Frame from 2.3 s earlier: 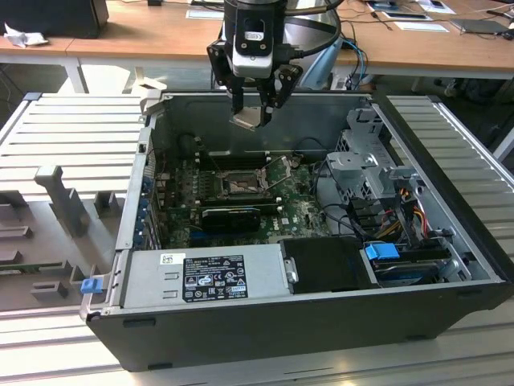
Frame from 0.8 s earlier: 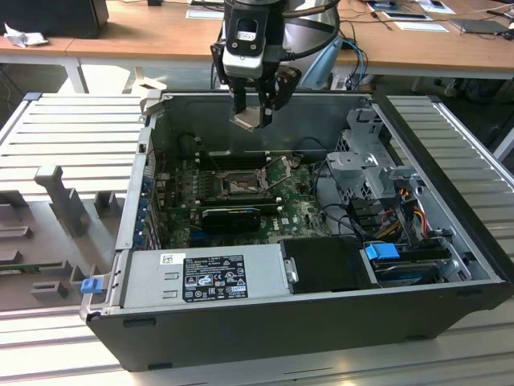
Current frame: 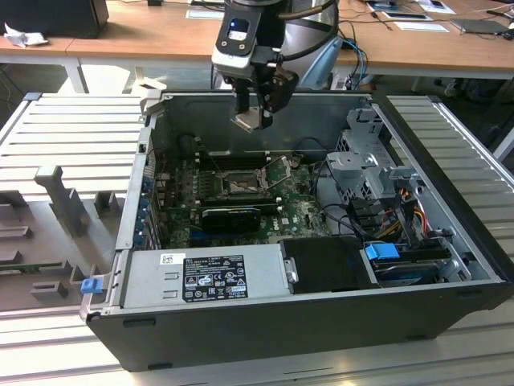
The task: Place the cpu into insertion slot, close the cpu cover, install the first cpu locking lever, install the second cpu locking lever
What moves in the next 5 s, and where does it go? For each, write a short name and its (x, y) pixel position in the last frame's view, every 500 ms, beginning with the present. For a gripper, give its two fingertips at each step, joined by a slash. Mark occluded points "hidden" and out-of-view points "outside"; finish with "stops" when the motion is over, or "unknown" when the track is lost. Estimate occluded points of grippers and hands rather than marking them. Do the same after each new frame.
gripper: (264, 128)/(245, 115) (263, 128)/(245, 115) (263, 129)/(247, 115) (263, 132)/(247, 117) (263, 133)/(248, 119) (262, 135)/(249, 119) (262, 135)/(250, 120) stops

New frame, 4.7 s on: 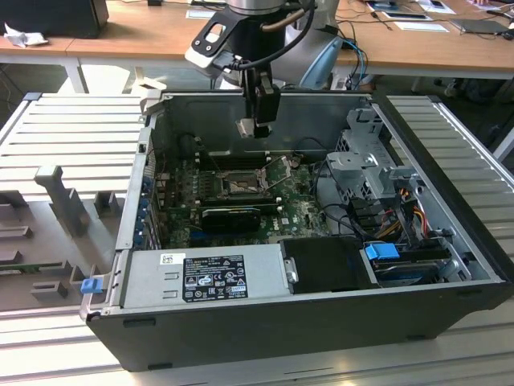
square silver CPU: (254, 126) (254, 127) (255, 128) (255, 128) (255, 128) (255, 130) (255, 133) (254, 135) (254, 138) (253, 141) (253, 145)
gripper: (260, 138)/(253, 121) (260, 138)/(254, 121) (259, 138)/(255, 122) (259, 139)/(255, 122) (258, 139)/(256, 122) (258, 140)/(257, 124) (257, 144)/(256, 127) (257, 145)/(256, 128) (257, 148)/(256, 131) (257, 151)/(256, 134) (256, 155)/(255, 138)

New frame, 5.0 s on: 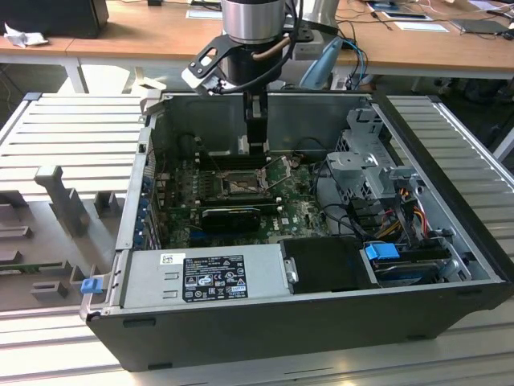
square silver CPU: (253, 145) (252, 149) (252, 151) (252, 153) (252, 155) (251, 159) (251, 162) (251, 163) (250, 166) (250, 170) (249, 174)
gripper: (256, 155)/(255, 138) (256, 159)/(255, 142) (255, 163)/(254, 146) (255, 164)/(254, 147) (255, 165)/(253, 149) (254, 169)/(253, 152) (254, 172)/(253, 155) (254, 174)/(253, 157) (254, 177)/(251, 160) (253, 181)/(249, 165) (252, 185)/(250, 168)

